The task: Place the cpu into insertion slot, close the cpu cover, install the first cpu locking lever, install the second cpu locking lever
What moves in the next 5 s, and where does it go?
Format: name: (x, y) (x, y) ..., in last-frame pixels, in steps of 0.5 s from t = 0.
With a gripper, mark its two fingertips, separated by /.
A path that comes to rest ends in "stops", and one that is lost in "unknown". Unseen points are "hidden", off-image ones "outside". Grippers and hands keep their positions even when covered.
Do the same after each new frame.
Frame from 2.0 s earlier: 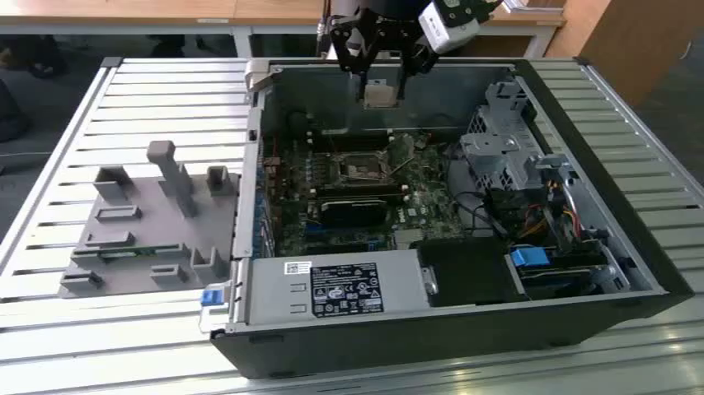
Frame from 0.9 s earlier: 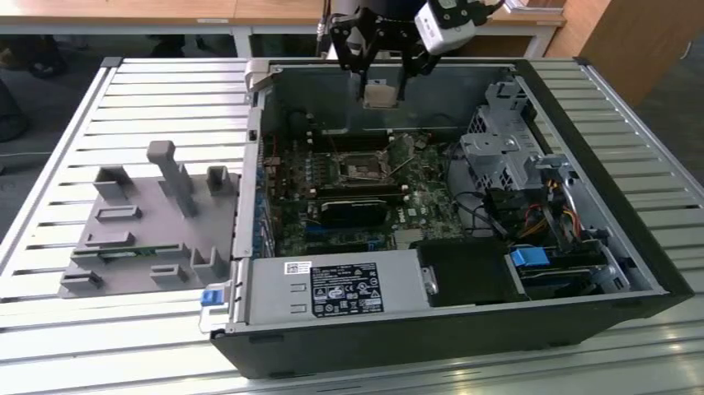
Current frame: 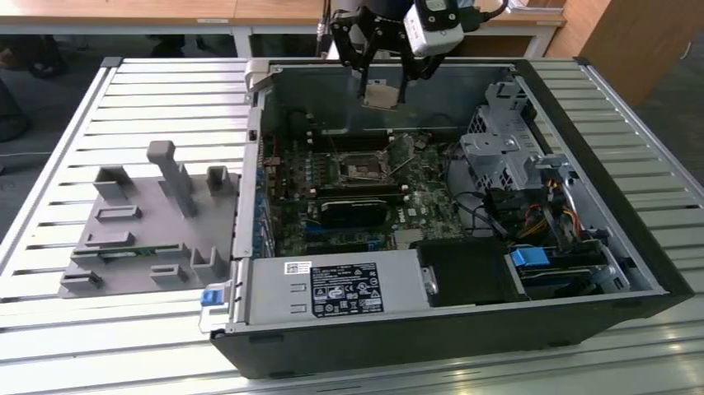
gripper: (399, 118)/(366, 115) (400, 119)/(368, 114) (401, 120)/(369, 113) (401, 122)/(371, 113) (402, 123)/(372, 112) (402, 125)/(374, 112) (402, 127)/(375, 113) (402, 128)/(377, 113) (402, 130)/(379, 113) stops

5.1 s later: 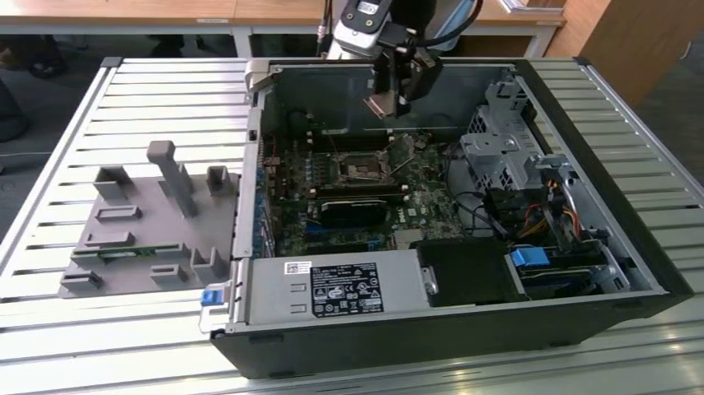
square silver CPU: (383, 105) (384, 106) (384, 107) (384, 109) (384, 110) (382, 111) (379, 113) (376, 115) (373, 118) (370, 121) (367, 125)
gripper: (401, 134)/(383, 114) (401, 136)/(385, 115) (400, 138)/(386, 117) (399, 140)/(387, 118) (398, 142)/(389, 120) (397, 144)/(389, 122) (390, 145)/(382, 123) (386, 145)/(380, 123) (384, 147)/(378, 126) (380, 151)/(374, 130) (377, 155)/(371, 134)

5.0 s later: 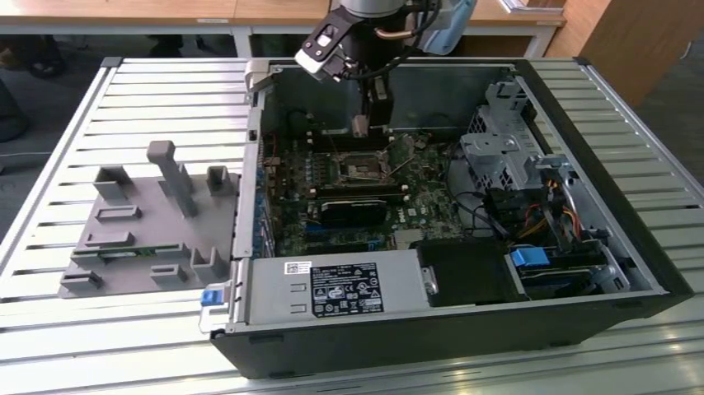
square silver CPU: (367, 125) (366, 130) (365, 133) (364, 137) (363, 140) (363, 143) (362, 145) (362, 148) (361, 150) stops
gripper: (377, 155)/(371, 134) (376, 159)/(370, 138) (376, 163)/(370, 142) (374, 166)/(369, 146) (374, 169)/(368, 149) (373, 172)/(367, 152) (372, 174)/(366, 154) (371, 177)/(366, 157) (370, 180)/(366, 160) stops

